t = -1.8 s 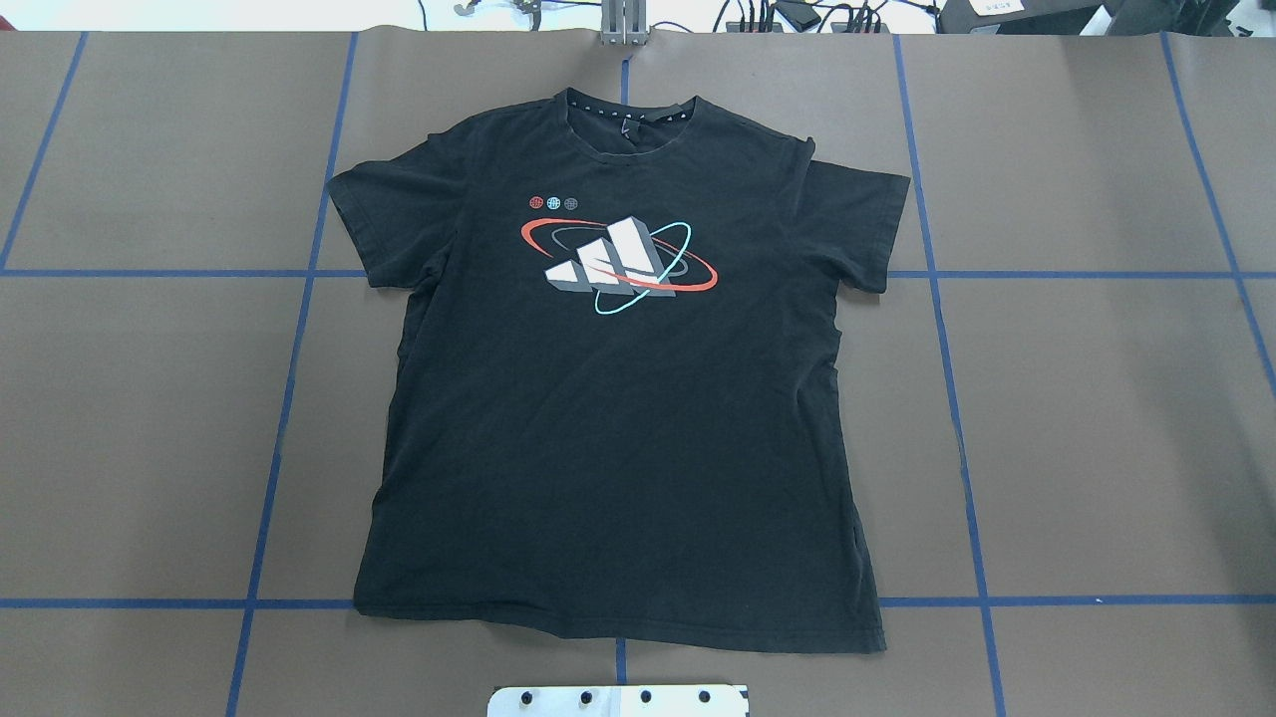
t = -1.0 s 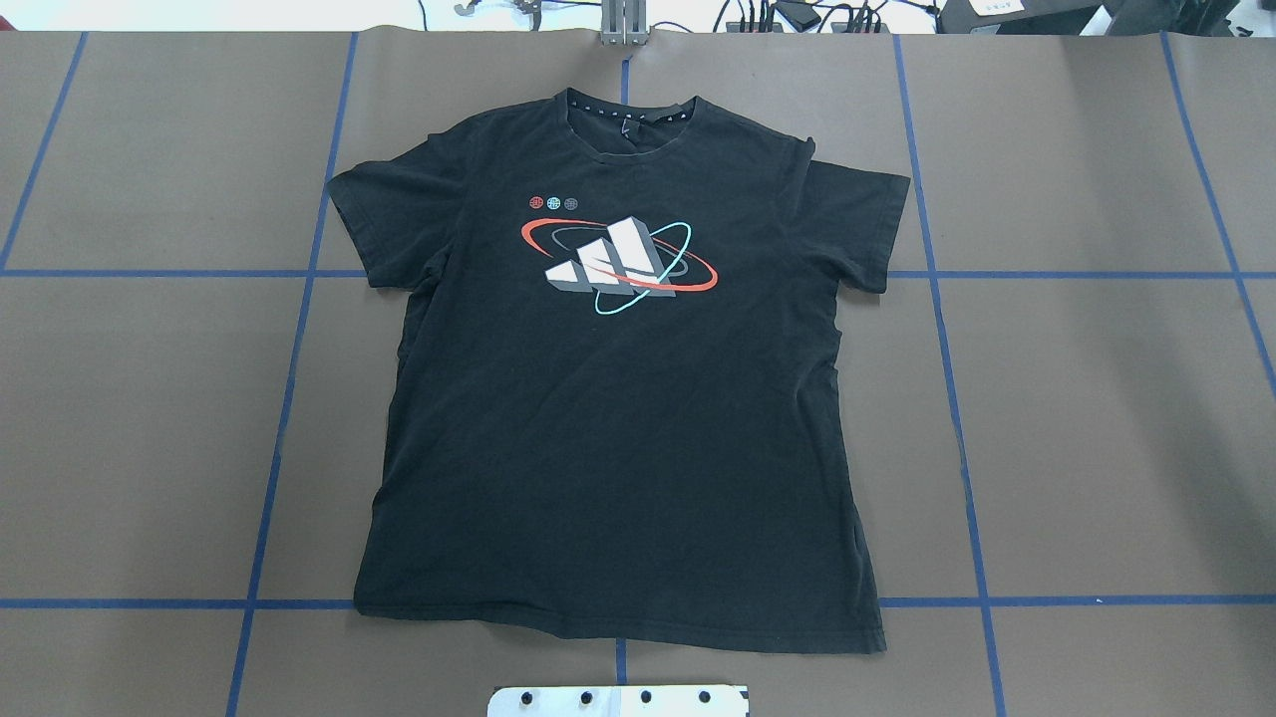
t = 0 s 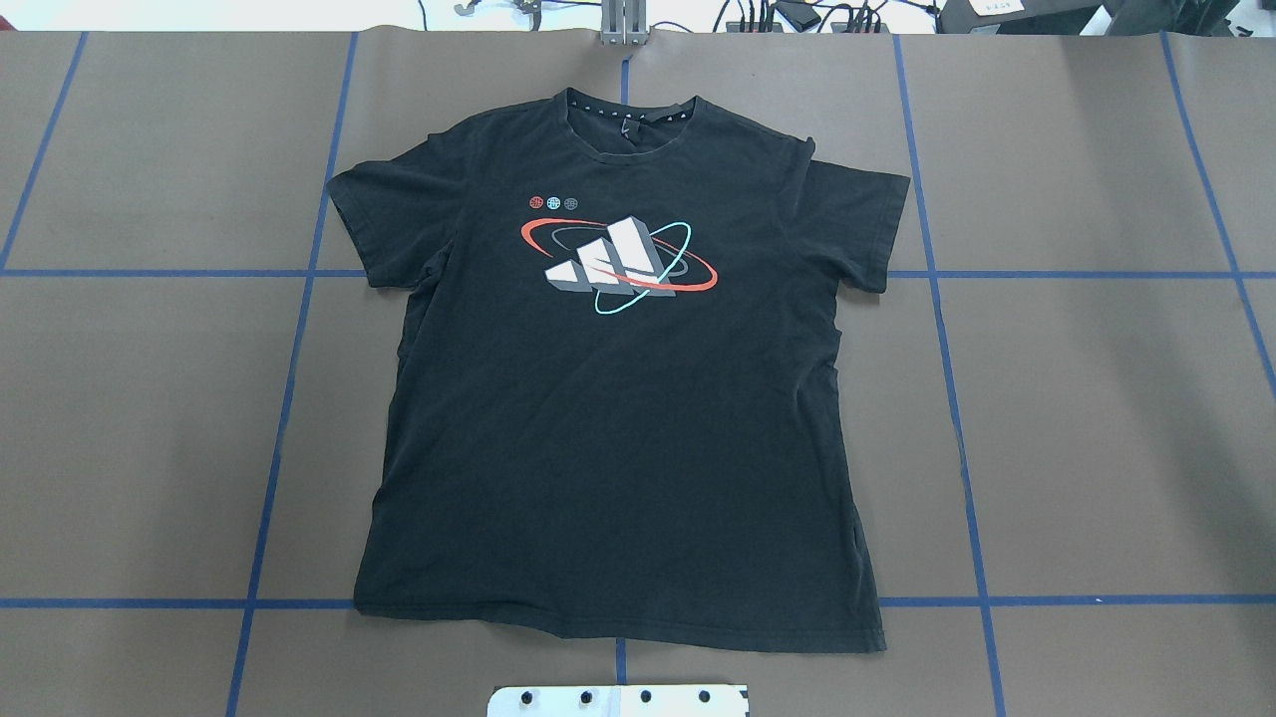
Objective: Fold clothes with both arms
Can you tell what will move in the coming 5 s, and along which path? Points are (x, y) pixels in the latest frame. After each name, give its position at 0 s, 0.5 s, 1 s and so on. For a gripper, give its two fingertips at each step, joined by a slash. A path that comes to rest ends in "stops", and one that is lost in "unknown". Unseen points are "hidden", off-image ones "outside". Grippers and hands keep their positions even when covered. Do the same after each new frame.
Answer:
robot's right gripper: outside outside outside (1154, 245)/(1222, 247) (988, 174)/(1050, 194) (899, 159)/(956, 181) (878, 156)/(928, 177) (871, 164)/(919, 185) (875, 168)/(916, 186) (891, 177)/(898, 180) (904, 174)/(904, 174)

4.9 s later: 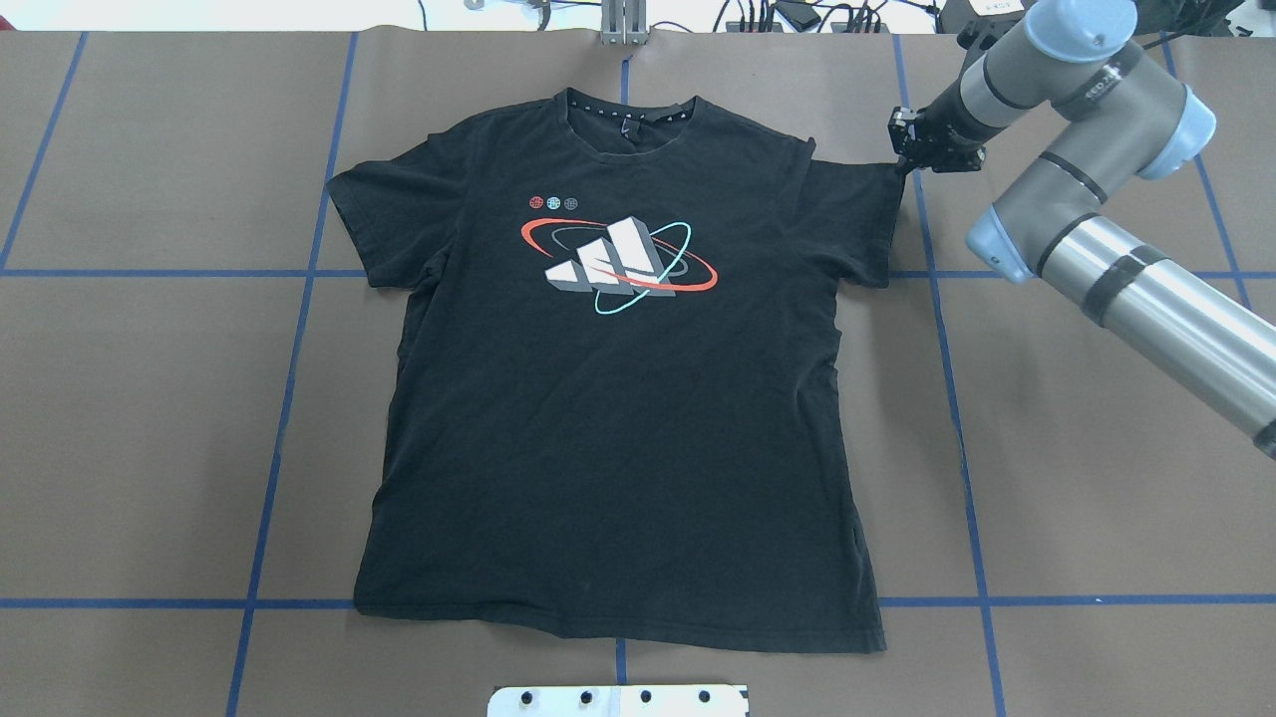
robot's left gripper: outside outside outside outside outside outside outside outside (27, 146)/(89, 164) (179, 110)/(238, 116) (270, 143)/(322, 145)
robot's right gripper: (899, 172)/(900, 172) (950, 208)/(950, 208) (974, 210)/(974, 210) (945, 189)/(945, 189) (831, 175)/(831, 175) (744, 182)/(744, 182) (718, 191)/(718, 191) (681, 175)/(719, 199) (691, 187)/(753, 226) (761, 226)/(826, 267) (787, 238)/(852, 279)

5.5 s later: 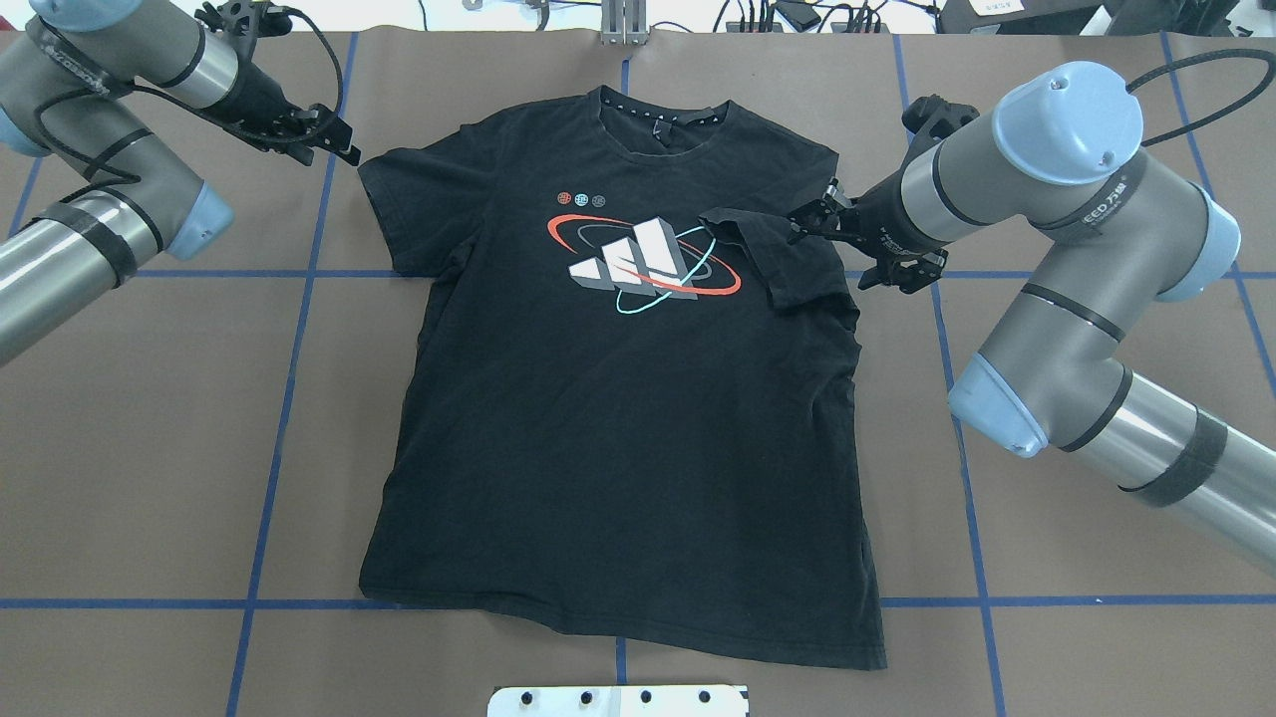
robot's left gripper: (315, 161)/(359, 162) (347, 167)/(387, 167) (356, 171)/(391, 171) (356, 171)/(388, 171) (361, 171)/(385, 171) (370, 158)/(370, 158) (358, 170)/(359, 170) (427, 159)/(428, 159) (530, 166)/(530, 165) (541, 157)/(543, 156) (535, 158)/(568, 142)

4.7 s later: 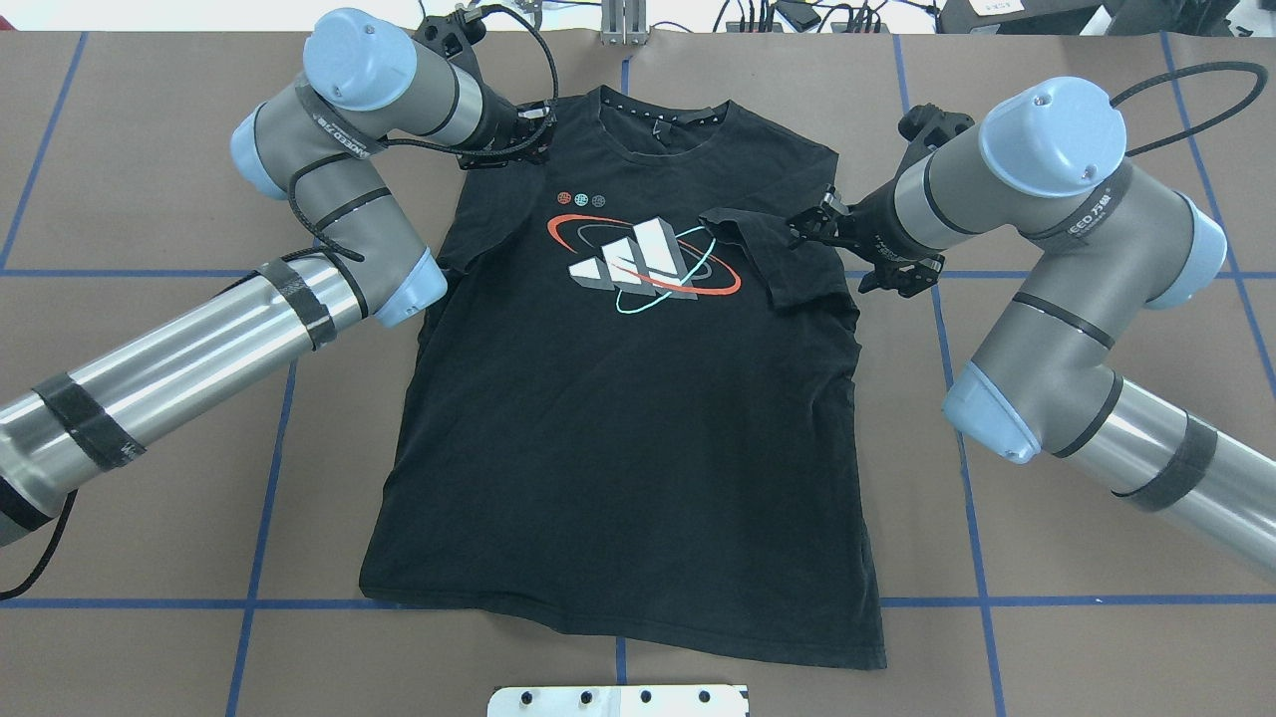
robot's left gripper: (540, 156)/(545, 154) (527, 163)/(578, 139) (461, 210)/(519, 183) (410, 249)/(466, 218) (402, 260)/(458, 229) (403, 265)/(459, 235) stops
robot's right gripper: (794, 245)/(859, 284) (794, 244)/(859, 284) (821, 293)/(884, 343) (832, 410)/(895, 467) (820, 528)/(886, 584) (831, 597)/(895, 651) (838, 611)/(885, 665) (842, 616)/(887, 670) (856, 622)/(903, 676) (860, 627)/(891, 665) (865, 642)/(867, 644)

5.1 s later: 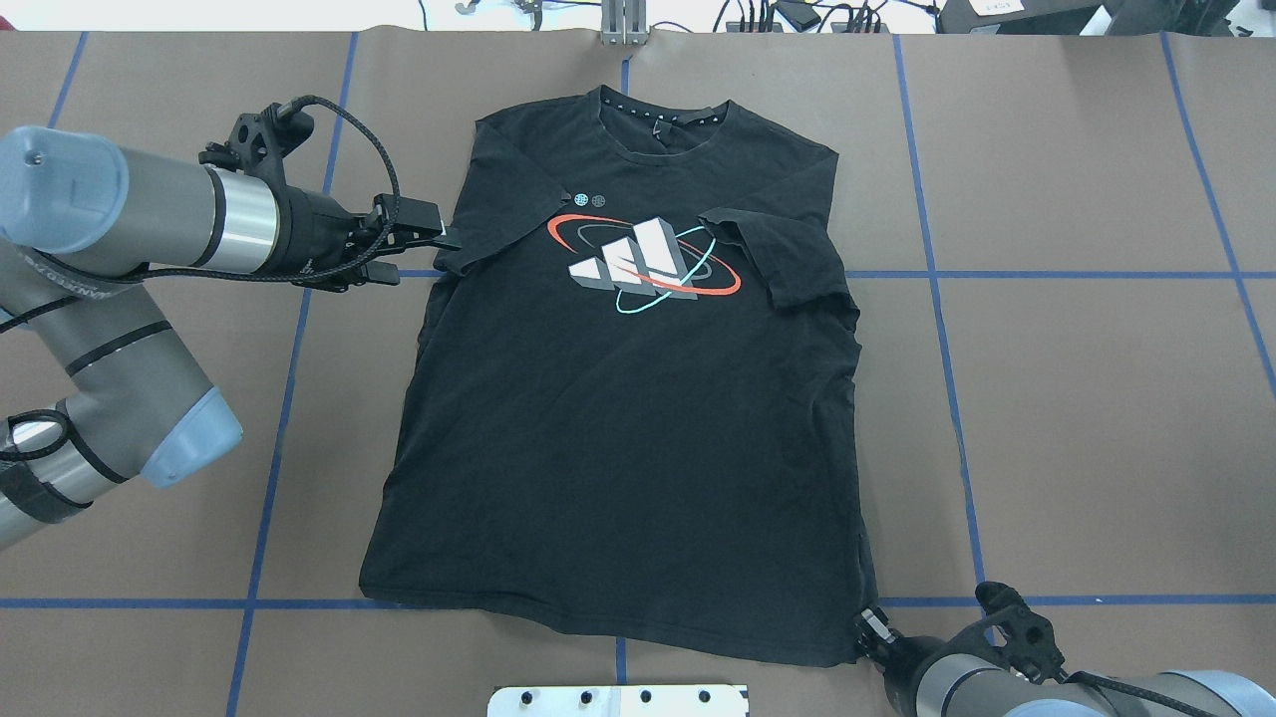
black printed T-shirt: (636, 386) (636, 386) (640, 390) (640, 390) (640, 390) (640, 390) (640, 390) (640, 391) (638, 399) (636, 420) (640, 417)
robot's left gripper: (399, 274)/(455, 242) (389, 314)/(444, 276) (389, 450)/(452, 413) (360, 540)/(428, 512) (364, 581)/(429, 554) (361, 592)/(426, 566) (374, 595)/(417, 577) (392, 586)/(396, 585) (384, 601)/(387, 600) (393, 632)/(396, 631) (406, 598)/(409, 596)
robot's right gripper: (864, 641)/(866, 644) (871, 645)/(873, 647) (888, 652)/(890, 654) (892, 649)/(894, 651) (892, 642)/(894, 644) (890, 641)/(892, 643) (891, 641)/(893, 643) (889, 642)/(890, 644) (888, 644)/(889, 646) (922, 659)/(924, 662) (948, 601)/(950, 603)

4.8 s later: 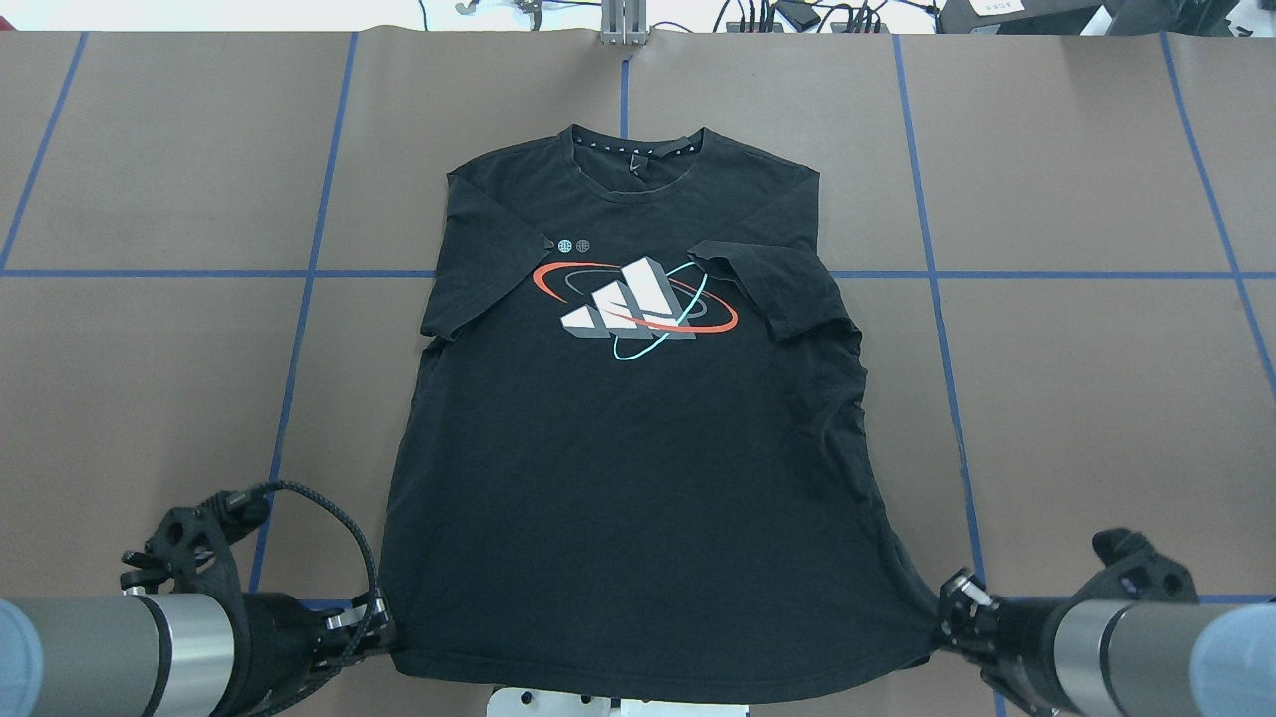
black printed T-shirt: (636, 428) (645, 401) (639, 328) (634, 293) (628, 284) (626, 272) stops
robot's left gripper: (399, 632)/(401, 631) (411, 496)/(413, 494) (412, 334)/(414, 332) (382, 265)/(384, 263) (377, 236)/(379, 234) (403, 184)/(405, 183) (414, 165)/(418, 163) (374, 145)/(403, 127) (361, 133)/(394, 113) stops
robot's right gripper: (938, 639)/(940, 642) (942, 524)/(944, 526) (895, 374)/(897, 376) (914, 282)/(916, 284) (893, 233)/(894, 235) (869, 198)/(870, 199) (848, 179)/(850, 181) (831, 157)/(842, 170) (802, 133)/(839, 179) (828, 232)/(861, 282) (827, 328)/(863, 378)

